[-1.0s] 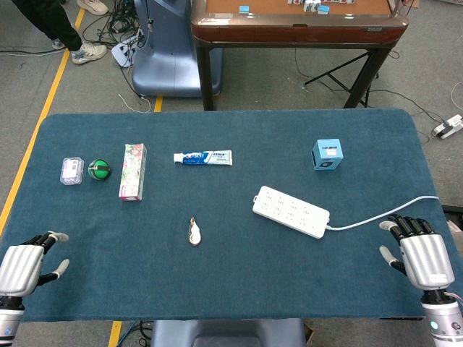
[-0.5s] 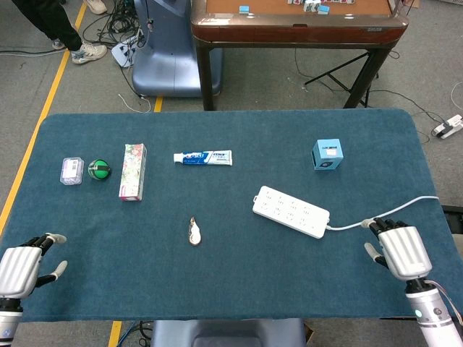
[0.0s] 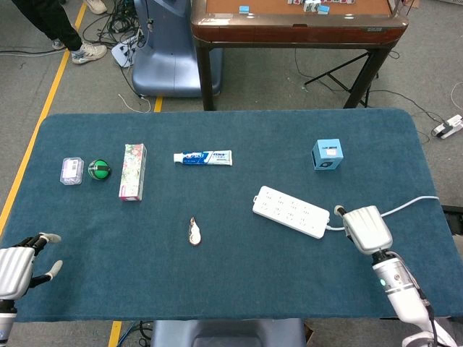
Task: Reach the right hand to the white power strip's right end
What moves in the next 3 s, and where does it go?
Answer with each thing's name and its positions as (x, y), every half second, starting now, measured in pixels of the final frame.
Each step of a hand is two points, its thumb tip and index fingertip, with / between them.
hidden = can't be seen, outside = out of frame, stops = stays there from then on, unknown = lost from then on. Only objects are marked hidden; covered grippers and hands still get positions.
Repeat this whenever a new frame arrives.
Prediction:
right robot hand: (349, 233)/(336, 211) (336, 226)/(325, 205) (330, 228)/(320, 209) (325, 232)/(315, 216) (325, 233)/(315, 216) (323, 234)/(313, 218) (354, 239)/(347, 221)

